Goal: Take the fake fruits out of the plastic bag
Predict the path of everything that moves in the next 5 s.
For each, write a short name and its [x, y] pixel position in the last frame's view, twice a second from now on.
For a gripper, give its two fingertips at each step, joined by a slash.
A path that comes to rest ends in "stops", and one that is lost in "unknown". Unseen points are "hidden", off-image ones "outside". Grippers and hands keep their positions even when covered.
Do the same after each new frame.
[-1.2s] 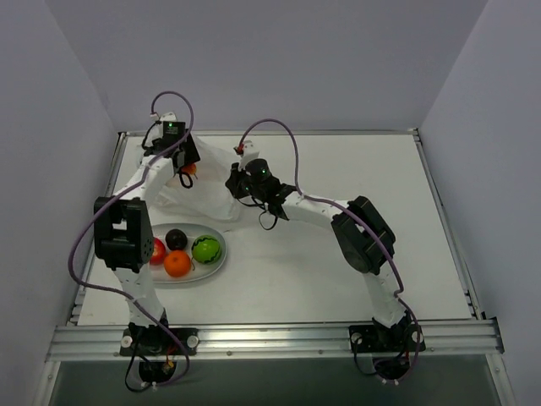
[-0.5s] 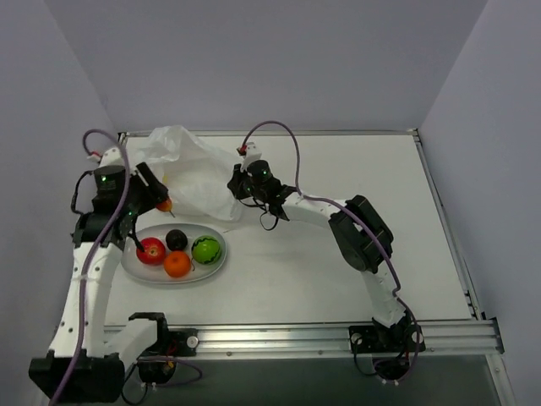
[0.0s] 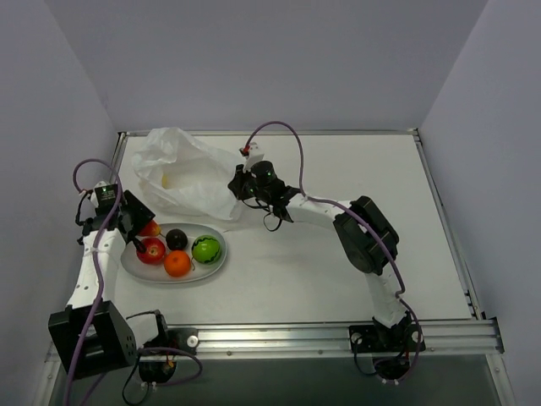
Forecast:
white plastic bag: [186, 174] [186, 174] [186, 174] [190, 171] [196, 162] [194, 171] [194, 173] [201, 171] [207, 170] [210, 173] [211, 164]
red-orange pear: [149, 228] [150, 233] [155, 241] [155, 241] [155, 241] [155, 241] [155, 241] hidden hidden [155, 241] [155, 241]
yellow pear: [163, 180] [163, 180] [163, 180] hidden [194, 156] [224, 172] [227, 172] [231, 171] [231, 165] [225, 151] [198, 166]
robot's left gripper: [140, 228]/[152, 215] [139, 235]/[155, 218] [130, 188]/[156, 170] [158, 168]/[158, 168] [147, 151]/[151, 149] [151, 172]/[169, 163] [219, 177]/[226, 175] [221, 164]/[243, 163] [226, 165]/[246, 165] [228, 154]/[247, 153] [188, 155]/[207, 152]
robot's right gripper: [229, 186]/[229, 186] [228, 186]/[228, 186] [229, 186]/[229, 186] [228, 185]/[228, 185] [229, 185]/[229, 185] [232, 187]/[232, 187] [237, 188]/[237, 188] [243, 186]/[243, 186] [242, 185]/[242, 185] [242, 184]/[242, 184] [245, 179]/[245, 179]

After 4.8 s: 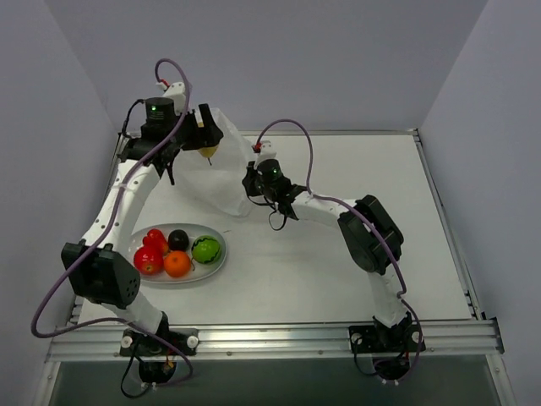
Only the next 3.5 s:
yellow pear: [207, 145] [180, 208] [164, 245] [167, 244] [166, 244] [164, 241] [166, 240] hidden
dark purple plum: [178, 240] [178, 240] [178, 240] [178, 240] [179, 240] [183, 237] [188, 234] [188, 234]
robot's left gripper: [206, 135]/[226, 134] [161, 216]/[182, 208] [159, 243]/[180, 232] [159, 244]/[184, 230] [154, 220]/[181, 208] [150, 199]/[181, 195] [156, 203]/[186, 204] [154, 230]/[184, 233]
robot's right gripper: [243, 181]/[243, 181] [250, 182]/[250, 182] [249, 183]/[249, 183] [250, 182]/[250, 182] [249, 183]/[249, 183] [233, 184]/[260, 179] [296, 176]/[329, 175] [342, 204]/[374, 207]

